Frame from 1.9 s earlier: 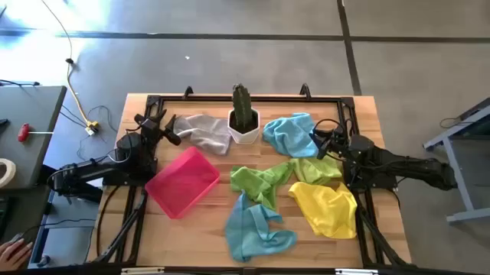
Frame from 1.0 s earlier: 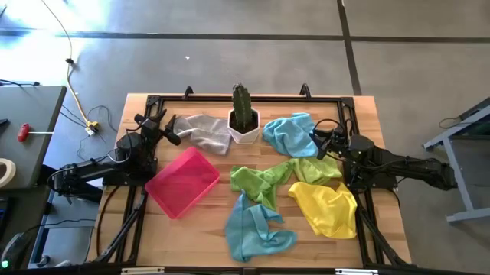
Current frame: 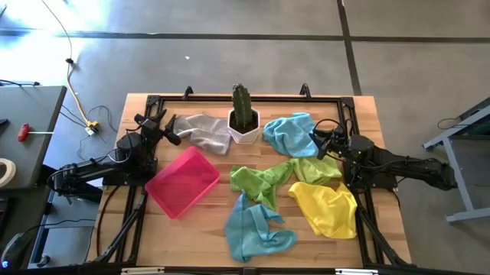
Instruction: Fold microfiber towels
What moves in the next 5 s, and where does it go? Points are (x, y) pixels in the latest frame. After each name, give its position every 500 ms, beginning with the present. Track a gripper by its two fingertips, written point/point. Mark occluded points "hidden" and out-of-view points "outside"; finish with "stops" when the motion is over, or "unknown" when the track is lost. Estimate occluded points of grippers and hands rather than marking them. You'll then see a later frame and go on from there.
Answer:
teal blue microfiber towel: (254, 231) (254, 231) (254, 231) (254, 231) (254, 231) (254, 231) (254, 231) (254, 231) (255, 232) (253, 235) (235, 245)
robot's left gripper: (167, 111)/(175, 115) (167, 111)/(175, 115) (167, 111)/(175, 115) (168, 112)/(175, 114) (168, 112)/(174, 114) (182, 123)/(184, 130) (195, 125)/(197, 134) (231, 161)/(230, 170) (253, 202)/(250, 212) (252, 218)/(251, 227) (225, 238)/(222, 248)
robot's right gripper: (309, 134)/(312, 130) (309, 134)/(312, 130) (309, 134)/(312, 130) (309, 133)/(312, 130) (312, 128)/(315, 126) (309, 136)/(309, 131) (296, 132)/(298, 126) (279, 162)/(281, 156) (288, 197)/(289, 191) (297, 214)/(300, 209) (299, 210)/(301, 204)

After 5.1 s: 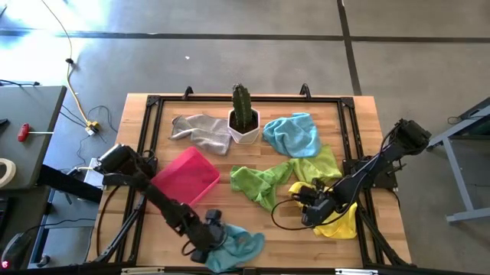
teal blue microfiber towel: (232, 247) (220, 243) (208, 239) (199, 236) (196, 236) stops
yellow microfiber towel: (327, 209) (327, 211) (327, 213) (328, 216) (332, 224) (335, 231) stops
robot's left gripper: (218, 238)/(215, 248) (190, 220)/(188, 230) (201, 225)/(198, 236) (219, 206)/(220, 217) (240, 189)/(242, 199) (207, 209)/(205, 219) (193, 214)/(192, 224) (210, 208)/(210, 218) (211, 207)/(210, 218) (214, 207)/(213, 217) (242, 208)/(242, 218)
robot's right gripper: (299, 208)/(300, 201) (297, 190)/(300, 184) (314, 213)/(316, 208) (319, 223)/(322, 218) (314, 209)/(317, 203) (328, 234)/(331, 227) (280, 210)/(283, 204) (261, 200)/(265, 195) (257, 200)/(262, 195) (263, 206)/(264, 205) (268, 211)/(268, 211)

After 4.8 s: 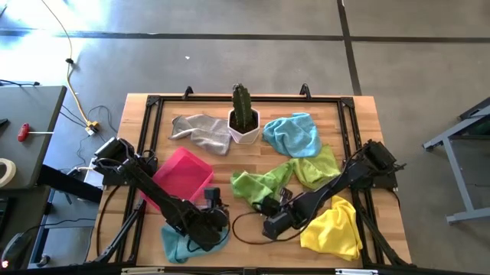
green microfiber towel: (262, 186) (262, 189) (262, 192) (262, 193) (262, 195) (261, 201) (260, 206) stops
robot's left gripper: (229, 207)/(230, 217) (251, 203)/(252, 215) (251, 193)/(254, 202) (250, 194)/(250, 195) (244, 198)/(244, 198) (233, 218)/(233, 218) (232, 219)/(232, 219) (233, 220)/(233, 220) (233, 220)/(233, 220) (233, 220)/(233, 220) (231, 224)/(231, 224)
robot's right gripper: (266, 213)/(266, 212) (267, 205)/(267, 205) (266, 202)/(266, 202) (267, 202)/(267, 202) (271, 208)/(271, 208) (276, 228)/(278, 219) (261, 236)/(265, 229) (237, 226)/(242, 219) (238, 234)/(242, 227) (239, 229)/(243, 222) (264, 228)/(268, 223)

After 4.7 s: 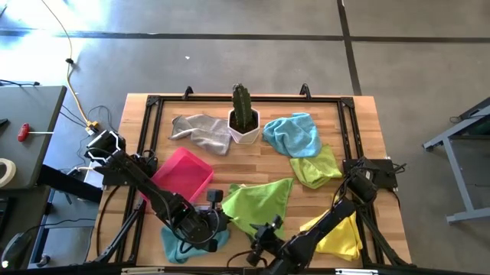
green microfiber towel: (259, 205) (258, 205) (257, 204) (256, 203) (255, 203) (255, 203) (254, 204) (249, 192) (247, 162) (247, 153) (246, 164)
robot's left gripper: (233, 220)/(233, 220) (231, 224)/(231, 224) (230, 217)/(230, 217) (229, 215)/(229, 215) (228, 216)/(228, 216) (228, 216)/(228, 216) (227, 211)/(227, 211) (224, 179)/(224, 179) (224, 129)/(224, 129) (231, 135)/(231, 135) (226, 122)/(226, 122)
robot's right gripper: (246, 232)/(251, 226) (268, 228)/(272, 224) (277, 225)/(280, 221) (280, 228)/(284, 223) (269, 233)/(273, 229) (273, 234)/(275, 232) (284, 222)/(284, 222) (282, 184)/(282, 184) (296, 132)/(296, 132) (294, 128)/(294, 128) (293, 126)/(293, 126)

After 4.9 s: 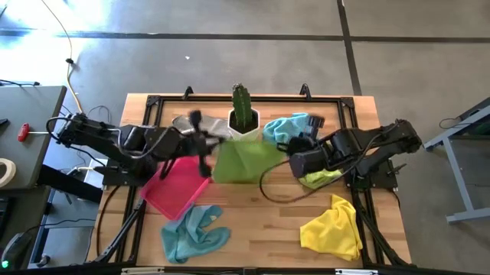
green microfiber towel: (246, 161) (249, 175) (252, 189) (253, 197) (253, 194) (254, 190) stops
robot's left gripper: (230, 136)/(230, 136) (222, 112)/(222, 112) (230, 205)/(230, 205) (235, 226)/(235, 226) (228, 194)/(228, 194) (228, 182)/(228, 182) (225, 175)/(225, 175) (224, 175)/(224, 175) (221, 174)/(223, 180) (228, 191)/(228, 200) (223, 191)/(223, 199)
robot's right gripper: (292, 137)/(292, 137) (294, 124)/(294, 124) (294, 197)/(294, 197) (293, 215)/(293, 215) (284, 186)/(284, 185) (278, 169)/(278, 169) (278, 166)/(278, 165) (281, 163)/(282, 157) (281, 179)/(283, 172) (287, 187)/(290, 182) (285, 186)/(291, 182)

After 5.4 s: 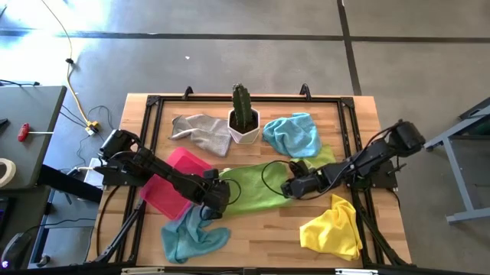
robot's left gripper: (221, 191)/(222, 200) (222, 192)/(223, 201) (223, 193)/(224, 201) (231, 203)/(231, 212) (229, 210)/(228, 220) (223, 217)/(221, 227) (219, 219)/(217, 229) (218, 220)/(216, 230) (219, 219)/(217, 228) (224, 210)/(223, 220) (238, 213)/(235, 222)
robot's right gripper: (283, 185)/(290, 181) (279, 187)/(284, 184) (282, 189)/(282, 189) (293, 183)/(293, 183) (283, 181)/(283, 181) (260, 191)/(260, 191) (252, 193)/(252, 193) (243, 202)/(247, 196) (255, 193)/(259, 187) (255, 211)/(259, 204) (265, 211)/(266, 203)

